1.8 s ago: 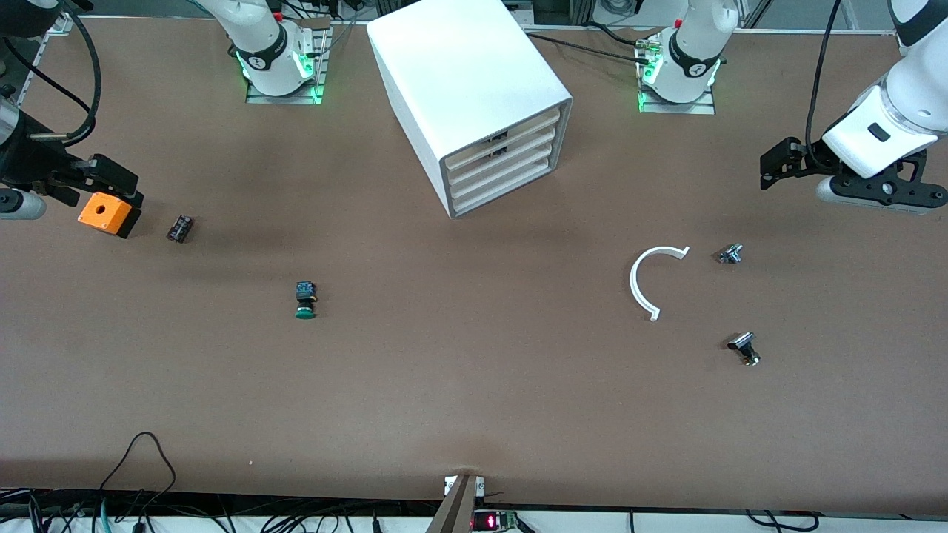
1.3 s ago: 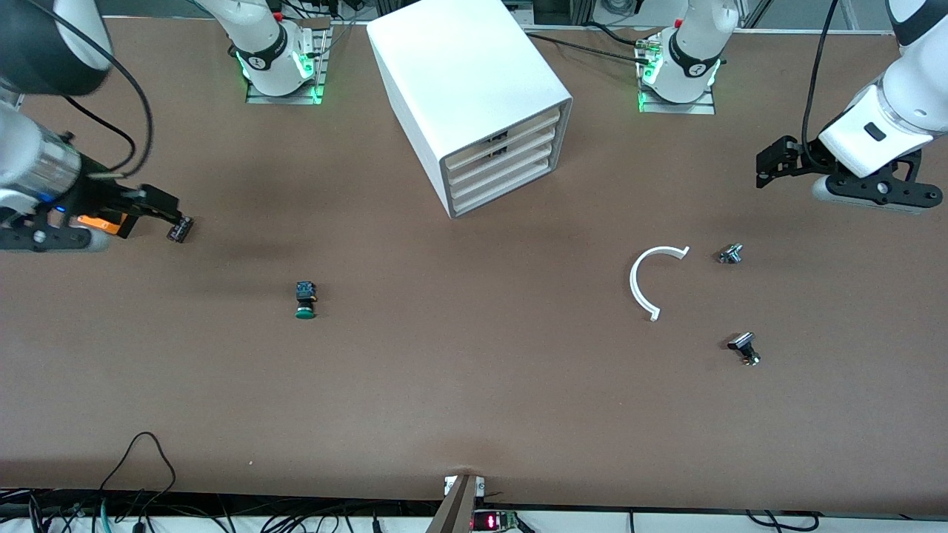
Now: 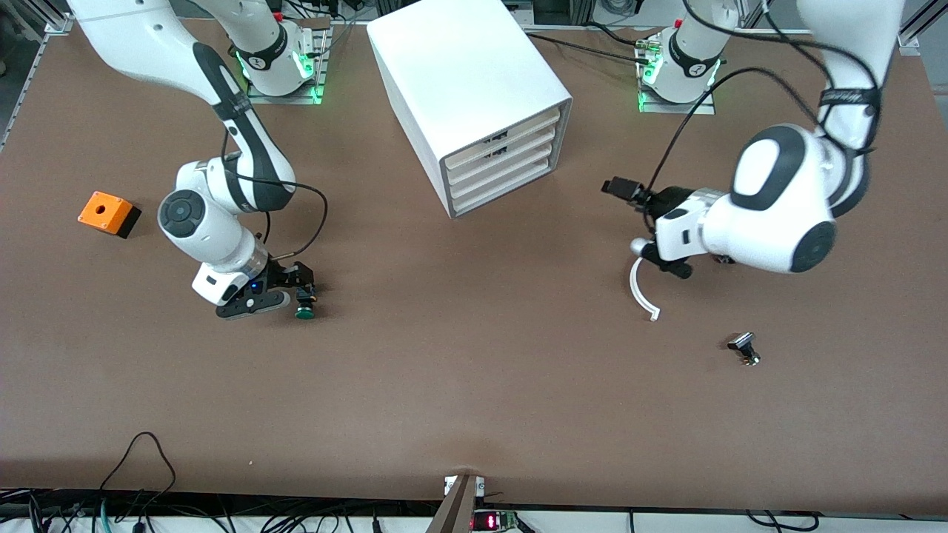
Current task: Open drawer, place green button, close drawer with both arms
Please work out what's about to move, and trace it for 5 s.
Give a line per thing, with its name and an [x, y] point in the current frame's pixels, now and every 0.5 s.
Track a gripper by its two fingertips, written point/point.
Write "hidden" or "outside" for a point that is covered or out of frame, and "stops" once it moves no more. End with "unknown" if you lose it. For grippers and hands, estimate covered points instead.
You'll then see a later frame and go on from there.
green push button: [305, 299] [305, 299] [306, 299] [325, 295] [350, 292] [397, 287] [447, 264] [496, 241] [523, 231] stops
white drawer: [480, 139] [480, 139] [480, 139] [480, 139] [481, 142] [489, 154] [500, 172] [511, 190] [515, 197] stops
robot's left gripper: [603, 188]/[633, 207] [543, 181]/[559, 202] [515, 162]/[529, 181] [515, 162]/[523, 176] [514, 166]/[516, 170] [530, 191]/[532, 195] [552, 222]/[554, 226] [556, 226]/[561, 236] [602, 219]/[610, 244] [638, 220]/[661, 238] [652, 228]/[684, 239]
robot's right gripper: [267, 299]/[306, 290] [288, 301]/[318, 293] [298, 300]/[314, 296] [312, 287]/[330, 288] [357, 276]/[373, 286] [402, 282]/[414, 296] [449, 276]/[459, 292] [509, 236]/[518, 252] [537, 218]/[545, 233] [532, 222]/[540, 239] [486, 242]/[517, 270]

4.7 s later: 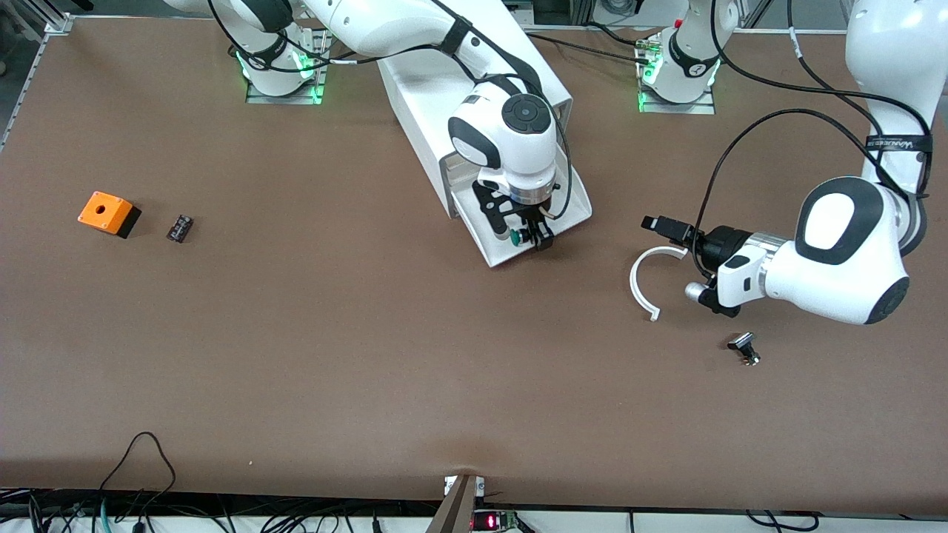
green push button: [526, 232] [528, 232] [529, 232] [529, 232] [529, 232] [525, 228] [513, 210] [499, 185] hidden hidden hidden
white drawer: [515, 197] [515, 197] [515, 197] [515, 197] [515, 197] [512, 192] [500, 174] [486, 149] [480, 139] stops
robot's left gripper: [644, 222]/[670, 236] [652, 232]/[689, 241] [604, 244]/[649, 240] [554, 258]/[592, 243] [535, 257]/[570, 240] [532, 254]/[566, 237] [517, 231]/[552, 216] [497, 205]/[532, 192] [488, 189]/[524, 176] [488, 194]/[523, 180] [530, 231]/[568, 214]
robot's right gripper: [527, 225]/[539, 247] [457, 257]/[492, 283] [345, 291]/[391, 305] [225, 304]/[278, 303] [159, 278]/[215, 272] [105, 225]/[165, 224] [105, 220]/[163, 223] [100, 212]/[157, 215] [94, 195]/[152, 197] stops

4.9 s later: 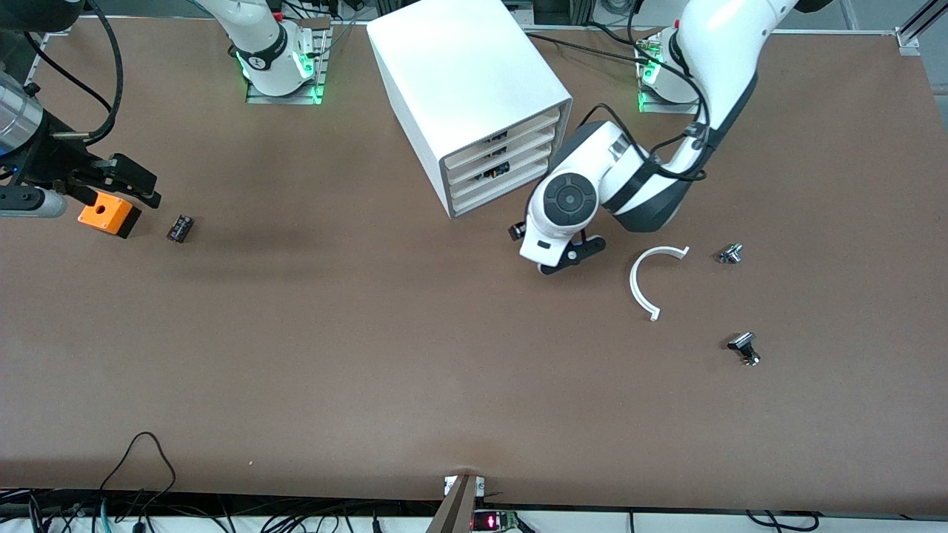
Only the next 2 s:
robot's left gripper: [523, 229]/[561, 211] [585, 239]/[632, 229] [701, 228]/[757, 234] [772, 188]/[835, 198] [774, 175]/[836, 184]

